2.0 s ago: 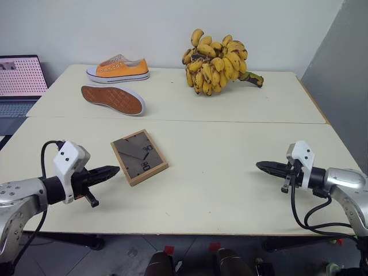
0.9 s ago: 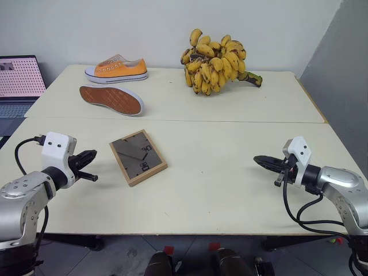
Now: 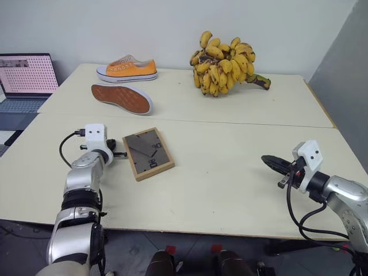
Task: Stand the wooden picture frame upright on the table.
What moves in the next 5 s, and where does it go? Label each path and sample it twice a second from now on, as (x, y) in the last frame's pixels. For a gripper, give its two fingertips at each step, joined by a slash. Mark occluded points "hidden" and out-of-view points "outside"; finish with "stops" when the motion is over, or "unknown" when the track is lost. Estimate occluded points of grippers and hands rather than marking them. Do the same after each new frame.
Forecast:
wooden picture frame: (148, 154) (188, 152) (197, 154) (203, 155) (205, 156) (203, 155) (200, 155) (200, 155) (198, 153) (193, 150) (195, 132)
left gripper: (113, 140)/(115, 141) (162, 136)/(163, 137) (173, 134)/(175, 136) (184, 134)/(186, 136) (191, 134)/(192, 136) (162, 141)/(162, 144) (174, 171)/(172, 172) (189, 165)/(184, 169) (193, 160)/(188, 165) (193, 155)/(189, 162) (192, 140)/(188, 146)
right gripper: (261, 158)/(263, 156) (258, 158)/(260, 156) (251, 160)/(252, 158) (236, 162)/(238, 161) (228, 167)/(229, 166) (245, 166)/(247, 164) (244, 165)/(246, 164) (239, 165)/(241, 163) (225, 161)/(228, 160) (212, 158)/(214, 156) (232, 155)/(234, 154)

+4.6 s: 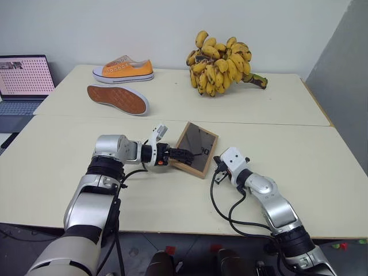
wooden picture frame: (194, 150) (195, 128) (195, 107) (207, 100) (217, 101) (218, 99) (216, 97) (213, 96) (206, 99) (205, 116) (209, 118)
left gripper: (194, 154)/(190, 161) (191, 137)/(188, 142) (189, 119)/(186, 124) (198, 116)/(194, 120) (207, 118)/(202, 122) (208, 118)/(203, 122) (207, 114)/(203, 118) (205, 113)/(200, 117) (198, 114)/(194, 118) (196, 128)/(191, 132) (199, 131)/(194, 134)
right gripper: (213, 158)/(216, 156) (236, 154)/(239, 153) (259, 151)/(262, 150) (242, 115)/(250, 111) (215, 88)/(230, 82) (210, 86)/(228, 81) (214, 86)/(233, 80) (225, 96)/(242, 89) (249, 130)/(267, 114) (246, 128)/(256, 110) (239, 124)/(247, 108)

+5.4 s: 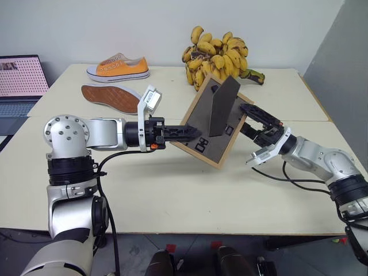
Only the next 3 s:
wooden picture frame: (213, 120) (212, 121) (211, 120) (205, 121) (199, 127) (193, 133) (190, 137)
left gripper: (202, 133)/(197, 136) (202, 133)/(197, 136) (199, 129)/(193, 133) (185, 115)/(175, 121) (155, 128)/(154, 137) (124, 142)/(132, 152) (110, 146)/(124, 158)
right gripper: (234, 121)/(240, 106) (235, 116)/(236, 110) (234, 115)/(235, 109) (228, 118)/(229, 111) (214, 134)/(217, 128) (200, 151)/(205, 145) (191, 162)/(198, 156)

